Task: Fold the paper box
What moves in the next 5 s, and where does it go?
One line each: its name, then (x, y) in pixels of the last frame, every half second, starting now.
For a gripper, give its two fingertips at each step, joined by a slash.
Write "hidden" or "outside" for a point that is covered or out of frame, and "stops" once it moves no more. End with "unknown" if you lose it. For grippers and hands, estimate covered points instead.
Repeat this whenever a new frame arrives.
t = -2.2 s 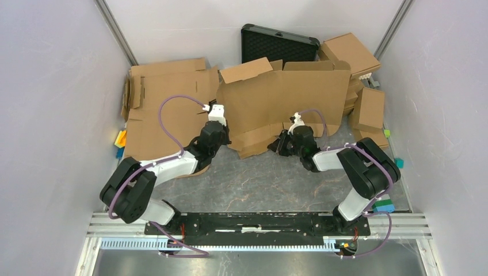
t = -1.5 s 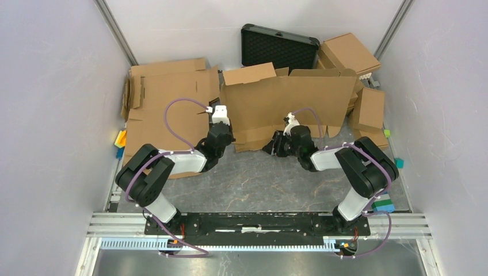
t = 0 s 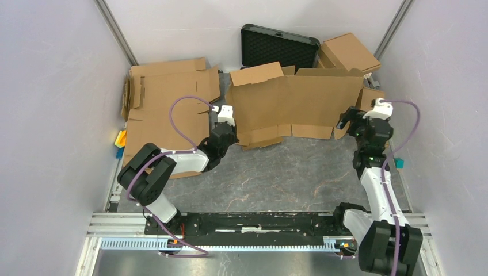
brown cardboard box blank: (292, 104) (291, 104) (290, 104) (288, 104) (288, 103) (286, 103) (283, 104) (281, 105) (287, 104) (289, 107) (290, 115)
robot's left gripper: (235, 126)/(235, 126) (235, 126)/(235, 126) (235, 126)/(235, 126) (235, 126)/(235, 126) (235, 126)/(235, 126) (236, 126)/(236, 126) (233, 127)/(247, 129) (234, 133)/(245, 135) (234, 131)/(245, 133) stops
robot's right gripper: (342, 114)/(364, 120) (344, 97)/(364, 99) (332, 103)/(349, 102) (332, 108)/(350, 107) (339, 104)/(358, 105) (343, 104)/(343, 104) (333, 115)/(333, 115) (329, 121)/(333, 121) (327, 116)/(347, 115) (337, 100)/(356, 100) (330, 98)/(345, 98)

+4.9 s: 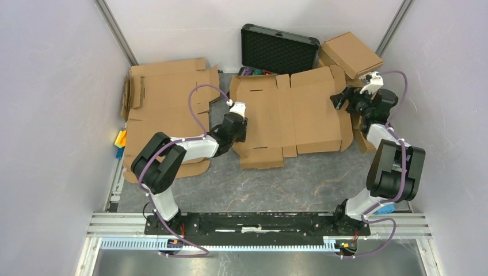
brown cardboard box blank: (290, 115) (288, 118) (282, 123) (282, 122) (278, 120) (275, 118) (276, 121) (279, 122) (281, 121) stops
robot's left gripper: (234, 130)/(243, 131) (232, 130)/(243, 133) (217, 122)/(232, 121) (219, 124)/(231, 122) (229, 119)/(229, 119) (226, 118)/(226, 118) (230, 122)/(230, 122) (239, 131)/(241, 131) (238, 143)/(254, 149) (243, 151)/(261, 161) (246, 155)/(262, 166)
robot's right gripper: (332, 97)/(348, 97) (336, 101)/(337, 101) (334, 103)/(334, 103) (334, 102)/(334, 102) (331, 98)/(331, 98) (318, 105)/(318, 105) (316, 122)/(316, 122) (318, 127)/(318, 127) (319, 132)/(319, 132) stops

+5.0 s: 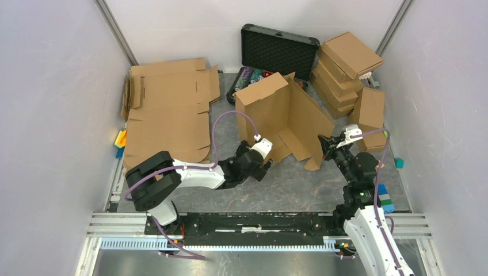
brown cardboard box blank: (283, 120) (283, 120) (283, 118) (281, 115) (280, 114) (278, 114) (278, 114) (278, 115) (278, 114) (278, 114) (274, 106)
robot's left gripper: (246, 155)/(263, 167) (244, 154)/(260, 165) (241, 149)/(257, 159) (231, 142)/(249, 150) (228, 136)/(246, 140) (225, 134)/(243, 136) (222, 136)/(240, 139) (215, 154)/(233, 151) (235, 164)/(246, 153) (246, 145)/(251, 132) (237, 130)/(237, 130)

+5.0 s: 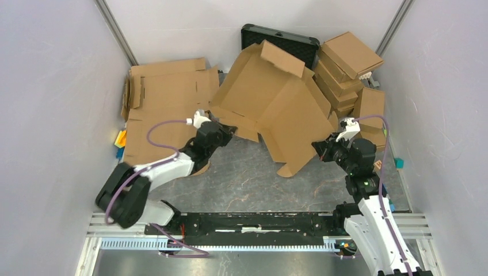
brown cardboard box blank: (274, 105) (268, 106) (257, 114) (251, 115) (249, 113) (248, 111) (254, 98) (258, 91) stops
robot's left gripper: (235, 127)/(235, 127) (208, 106)/(208, 106) (200, 97)/(200, 97) (201, 95)/(201, 95) (203, 95)/(203, 95) (205, 91)/(208, 93) (186, 94)/(211, 101) (192, 128)/(212, 125) (202, 115)/(218, 111) (219, 99)/(219, 99) (204, 99)/(204, 99)
robot's right gripper: (313, 143)/(313, 143) (300, 153)/(317, 149) (304, 134)/(322, 128) (295, 102)/(314, 83) (266, 85)/(276, 58) (266, 74)/(266, 74) (295, 85)/(295, 85) (301, 88)/(301, 88) (303, 88)/(303, 88) (302, 88)/(302, 88) (302, 82)/(302, 82)

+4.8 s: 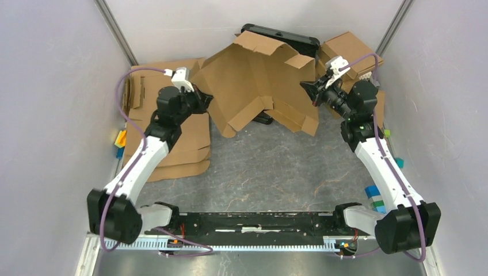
brown cardboard box blank: (258, 85) (255, 104) (252, 123) (252, 135) (254, 135) (257, 138) (261, 144) (264, 149) (264, 151) (267, 135) (270, 131)
robot's left gripper: (211, 96)/(211, 96) (197, 124)/(197, 124) (200, 141)/(200, 141) (207, 146)/(207, 146) (209, 149)/(209, 149) (210, 152)/(210, 152) (211, 151)/(211, 151) (210, 150)/(210, 150) (210, 149)/(210, 150) (212, 140)/(216, 142) (214, 138)/(214, 138)
robot's right gripper: (303, 82)/(303, 82) (297, 117)/(297, 117) (297, 137)/(297, 137) (296, 139)/(310, 131) (279, 162)/(292, 150) (265, 159)/(279, 146) (266, 170)/(275, 158) (270, 180)/(274, 173) (271, 181)/(271, 181) (268, 179)/(268, 179) (266, 185)/(267, 180)

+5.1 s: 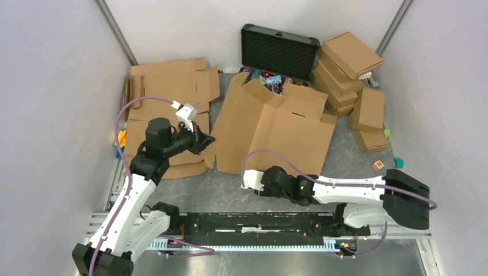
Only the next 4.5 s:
brown cardboard box blank: (270, 130) (269, 135) (264, 137) (258, 140) (258, 141) (259, 141) (259, 141) (252, 120) (254, 121) (257, 122)
robot's left gripper: (214, 138)/(214, 138) (211, 132)/(211, 132) (210, 125)/(220, 126) (206, 96)/(218, 95) (196, 96)/(211, 93) (207, 102)/(218, 97) (218, 101)/(218, 101) (209, 86)/(209, 86) (213, 95)/(213, 95) (213, 93)/(213, 93)
robot's right gripper: (266, 186)/(268, 178) (265, 170)/(273, 158) (275, 163)/(280, 159) (276, 162)/(281, 159) (275, 162)/(280, 159) (275, 161)/(279, 157) (277, 156)/(283, 152) (305, 130)/(325, 128) (305, 126)/(321, 127) (312, 121)/(320, 121)

